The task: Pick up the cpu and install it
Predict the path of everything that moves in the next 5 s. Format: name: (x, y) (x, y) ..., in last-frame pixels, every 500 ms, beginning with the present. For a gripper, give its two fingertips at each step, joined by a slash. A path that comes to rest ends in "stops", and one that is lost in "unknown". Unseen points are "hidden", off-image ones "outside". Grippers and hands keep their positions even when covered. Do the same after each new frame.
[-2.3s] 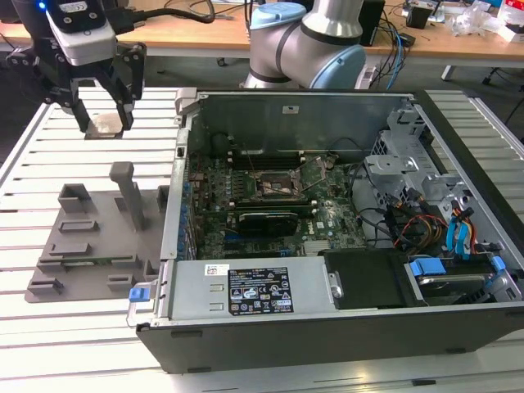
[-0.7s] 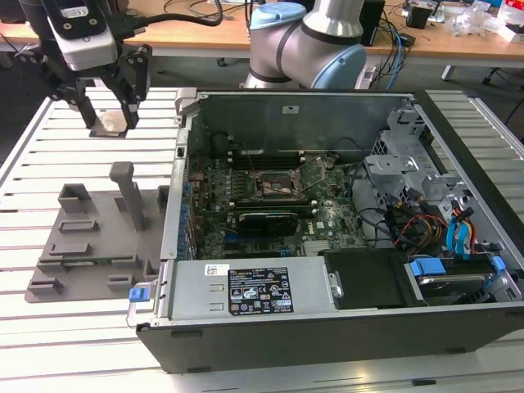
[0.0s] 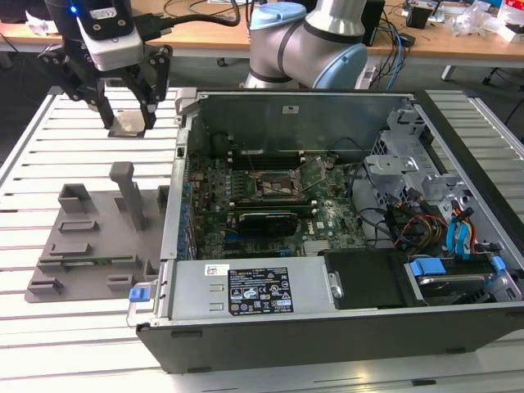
silver square CPU: (128, 124) (141, 124) (154, 124) (170, 124) (185, 124) (200, 124) (214, 124) (228, 124) (239, 124) (248, 124) (257, 125)
gripper: (158, 144)/(126, 144) (168, 143)/(136, 143) (180, 143)/(148, 143) (194, 143)/(163, 143) (207, 142)/(175, 142) (221, 142)/(189, 142) (234, 142)/(203, 142) (242, 141)/(211, 142) (255, 141)/(224, 141) (266, 141)/(235, 141) (272, 141)/(241, 141)

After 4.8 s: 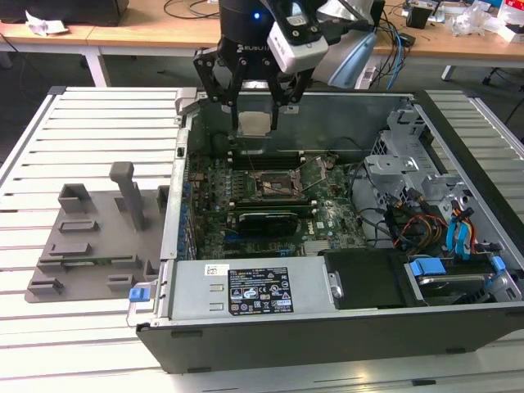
silver square CPU: (254, 124) (263, 125) (271, 125) (280, 125) (287, 125) (294, 125) (300, 125) (304, 126) (308, 126) (311, 127) (313, 129)
gripper: (270, 141)/(239, 141) (277, 141)/(246, 141) (285, 141)/(255, 141) (292, 140)/(261, 141) (300, 140)/(269, 141) (306, 140)/(276, 141) (311, 141)/(281, 141) (315, 141)/(284, 141) (318, 141)/(288, 141) (322, 141)/(292, 142) (324, 143)/(294, 143)

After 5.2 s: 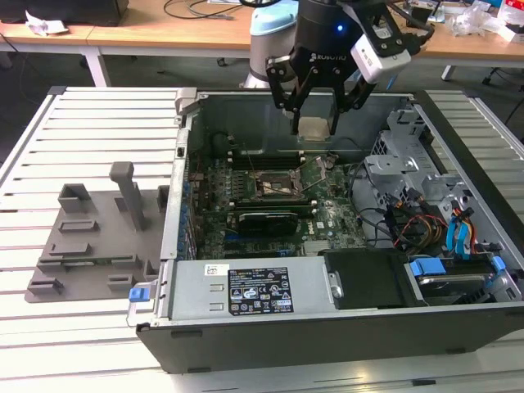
silver square CPU: (314, 129) (313, 131) (312, 133) (311, 135) (310, 139) (309, 143) (309, 147) (307, 150) (305, 152) (303, 153) (301, 155)
gripper: (324, 143)/(294, 144) (323, 144)/(293, 144) (322, 145)/(293, 146) (321, 148)/(292, 148) (321, 151)/(292, 151) (320, 154)/(291, 154) (319, 157)/(291, 157) (318, 160)/(291, 160) (317, 165)/(289, 165) (313, 162)/(286, 163) (309, 159)/(283, 160)

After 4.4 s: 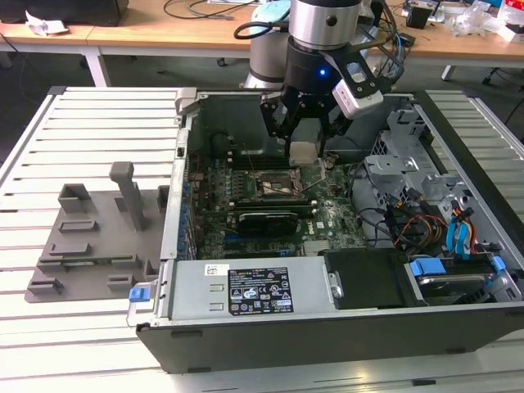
silver square CPU: (304, 153) (302, 155) (299, 157) (297, 159) (297, 161) (296, 163) (296, 165) stops
gripper: (314, 163)/(287, 164) (309, 159)/(283, 160) (308, 163)/(282, 164) (307, 166)/(282, 168) (307, 169)/(281, 171) (306, 170)/(281, 172) (306, 172)/(281, 174) stops

